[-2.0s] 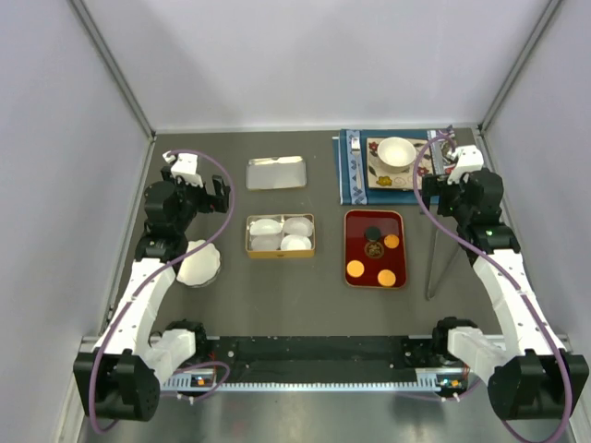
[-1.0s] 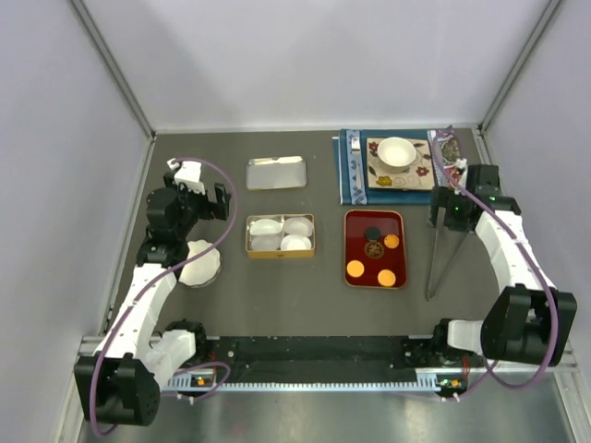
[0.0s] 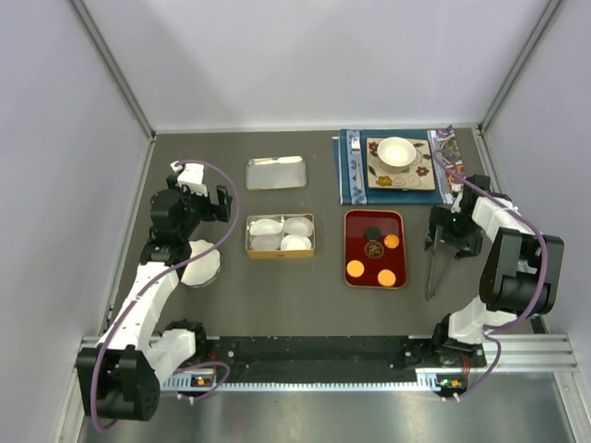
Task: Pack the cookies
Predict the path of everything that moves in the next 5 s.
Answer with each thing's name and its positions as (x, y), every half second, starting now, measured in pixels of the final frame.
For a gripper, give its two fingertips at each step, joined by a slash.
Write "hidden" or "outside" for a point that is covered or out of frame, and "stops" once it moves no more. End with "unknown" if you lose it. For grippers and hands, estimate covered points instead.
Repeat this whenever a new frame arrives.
metal tongs: (445, 251) (445, 251) (450, 235) (443, 238) (442, 240) (442, 241) (441, 242) (441, 242) (442, 242) (446, 237) (449, 221)
robot's right gripper: (427, 248)/(458, 257) (438, 254)/(451, 257) (445, 235)/(454, 234) (436, 241)/(449, 238) (433, 245)/(451, 239) (431, 247)/(452, 240) (430, 252)/(456, 242) (437, 259)/(463, 249) (438, 257)/(459, 249) (444, 251)/(451, 248) (450, 221)/(457, 219)

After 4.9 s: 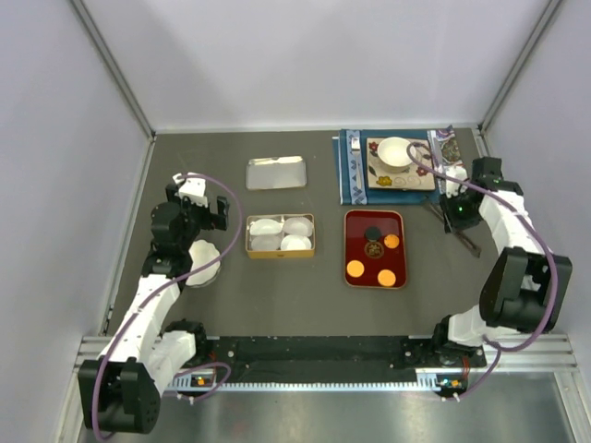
metal tongs: (450, 224) (447, 212) (435, 222) (416, 234) (410, 234) (406, 235) (407, 240) (407, 239) (394, 232) (364, 221) (335, 210)
black cookie: (372, 234) (372, 234) (372, 234) (372, 234) (372, 234) (373, 232) (376, 230) (377, 229) (364, 227) (332, 220) (301, 213)
robot's right gripper: (447, 231)/(454, 229) (448, 216)/(460, 212) (435, 226)/(449, 219) (416, 244)/(429, 233) (409, 247)/(421, 235) (405, 245)/(417, 234) (406, 247)/(414, 239) (409, 248)/(415, 241) (405, 234)/(412, 228) (382, 218)/(388, 210) (340, 215)/(343, 206)

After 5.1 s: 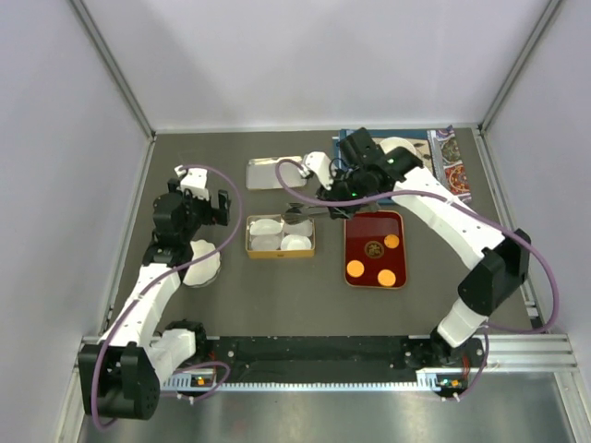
metal tongs: (328, 210) (314, 218) (300, 226) (292, 231) (292, 232) (291, 229) (298, 216) (347, 220) (378, 237) (388, 256) (398, 275)
black cookie: (294, 214) (282, 223) (271, 233) (264, 239) (264, 241) (265, 246) stops
robot's right gripper: (332, 216)/(335, 207) (311, 227)/(313, 218) (303, 233)/(305, 225) (300, 236)/(302, 227) (299, 236)/(301, 228) (299, 239)/(301, 224) (301, 223)/(303, 213) (348, 221)/(352, 212) (390, 249)/(395, 241) (399, 271)/(405, 259) (402, 283)/(407, 270)

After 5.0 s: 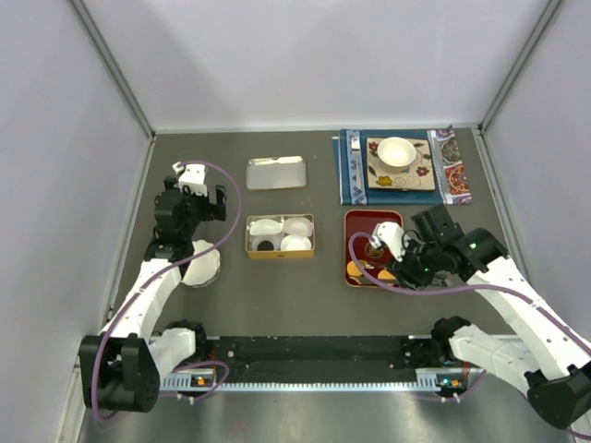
metal tongs: (399, 276) (395, 275) (394, 273) (395, 271) (397, 270) (396, 261) (394, 245) (375, 228) (344, 217) (313, 206) (298, 209)
orange cookie: (355, 269) (355, 269) (355, 268) (356, 267) (356, 266) (356, 257) (356, 240) (338, 224) (308, 216) (279, 208) (266, 214)
robot's right gripper: (402, 283)/(407, 271) (401, 283)/(406, 270) (398, 281)/(403, 268) (400, 278)/(405, 265) (401, 277)/(406, 264) (401, 275)/(404, 266) (398, 254)/(402, 245) (379, 217)/(384, 209) (336, 204)/(339, 196) (311, 206)/(314, 198) (302, 214)/(305, 206)

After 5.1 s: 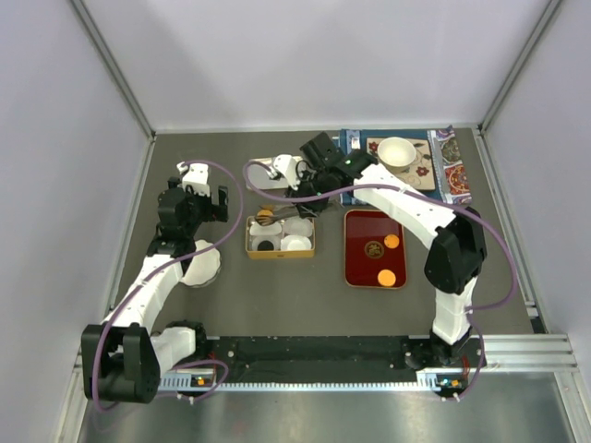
metal tongs: (295, 211) (293, 216) (292, 216) (291, 216) (291, 216) (292, 218) (311, 213) (356, 216) (397, 230) (419, 242) (422, 249)
robot's right gripper: (301, 215)/(304, 207) (298, 220)/(300, 211) (298, 219)/(301, 211) (298, 219)/(301, 211) (296, 222)/(300, 209) (298, 224)/(301, 212) (312, 216)/(316, 204) (365, 219)/(371, 209) (401, 236)/(409, 227) (420, 249)/(430, 240) (424, 258)/(434, 247)

